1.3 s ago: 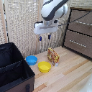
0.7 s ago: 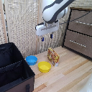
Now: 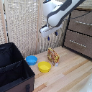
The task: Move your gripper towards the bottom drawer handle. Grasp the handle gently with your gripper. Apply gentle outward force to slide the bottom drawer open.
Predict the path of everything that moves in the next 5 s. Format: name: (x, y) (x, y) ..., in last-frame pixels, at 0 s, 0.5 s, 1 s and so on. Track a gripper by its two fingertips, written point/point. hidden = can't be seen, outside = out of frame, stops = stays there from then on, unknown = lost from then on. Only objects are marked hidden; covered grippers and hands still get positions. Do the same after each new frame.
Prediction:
gripper: (56, 35)/(49, 39) (59, 34)/(53, 39) (63, 34)/(58, 40) (65, 35)/(61, 42) (68, 35)/(66, 42) (72, 35)/(70, 42) (74, 38)/(72, 45) (77, 40)/(74, 46) (80, 41)/(77, 47) (78, 43)/(77, 46) (75, 44)/(74, 45)

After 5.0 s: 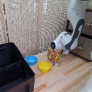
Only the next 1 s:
brown fabric drawer: (78, 45) (76, 46) (75, 47)
colorful cereal box: (53, 57) (53, 57) (49, 59)
gripper: (75, 44)/(74, 45) (68, 47)/(68, 48) (64, 49)/(63, 50)

